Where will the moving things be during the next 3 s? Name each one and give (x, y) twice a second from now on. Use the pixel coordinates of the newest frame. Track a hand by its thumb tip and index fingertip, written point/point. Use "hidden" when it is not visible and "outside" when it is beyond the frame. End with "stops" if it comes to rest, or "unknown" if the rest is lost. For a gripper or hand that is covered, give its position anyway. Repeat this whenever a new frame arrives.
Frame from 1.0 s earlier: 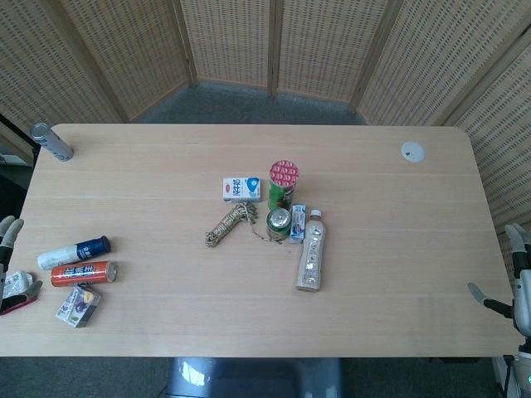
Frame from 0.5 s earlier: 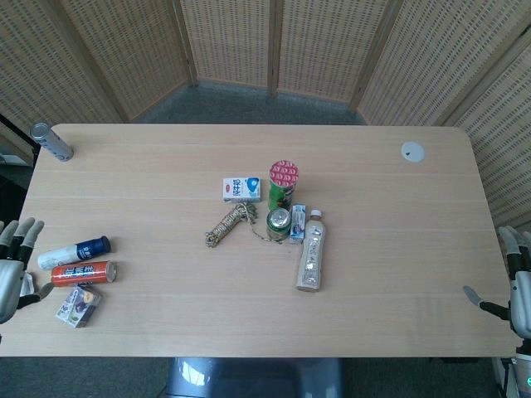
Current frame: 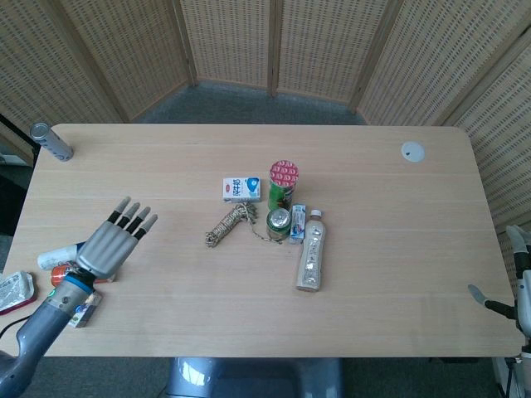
coiled rope bundle: (231, 224) (231, 224) (231, 224) (231, 224) (229, 220) (235, 219) (245, 217)
left robot hand: (133, 247)/(156, 216) (184, 231)/(207, 215) (224, 232)/(246, 226) (227, 221)/(251, 221) (221, 216)/(239, 230) (220, 212)/(238, 231) (224, 209)/(243, 231)
right robot hand: (469, 285)/(508, 226) (477, 281)/(518, 224) (484, 279)/(527, 222) (490, 278)/(529, 222) stops

